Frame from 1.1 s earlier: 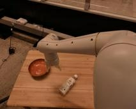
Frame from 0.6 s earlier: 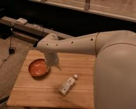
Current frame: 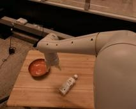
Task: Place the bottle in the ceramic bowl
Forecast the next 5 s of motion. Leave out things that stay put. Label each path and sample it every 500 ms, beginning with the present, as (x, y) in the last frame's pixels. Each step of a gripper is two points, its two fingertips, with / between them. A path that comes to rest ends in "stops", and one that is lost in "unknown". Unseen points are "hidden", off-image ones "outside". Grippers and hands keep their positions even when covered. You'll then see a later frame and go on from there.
small white-labeled plastic bottle: (68, 85) (68, 85) (68, 85) (68, 85) (68, 85) (68, 85) (68, 85) (68, 85) (68, 85) (66, 84) (59, 78)
robot's right gripper: (48, 72)/(61, 70) (48, 72)/(61, 70) (48, 72)/(61, 70) (50, 73)/(63, 72) (56, 78)/(69, 78) (59, 81)/(71, 82) (62, 81)/(74, 83) (63, 82)/(75, 84) (65, 83)/(75, 85) (68, 82)/(71, 82) (62, 75)/(62, 75)

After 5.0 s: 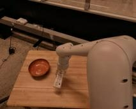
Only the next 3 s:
small white-labeled plastic bottle: (59, 78) (50, 72) (45, 68) (40, 64) (38, 64) (38, 65) (38, 66)
robot's right gripper: (62, 75)/(62, 75) (52, 70)/(53, 70) (43, 66)/(44, 66) (39, 63)/(41, 62) (34, 62)/(43, 60) (33, 62)/(46, 60) (33, 62)/(46, 60)

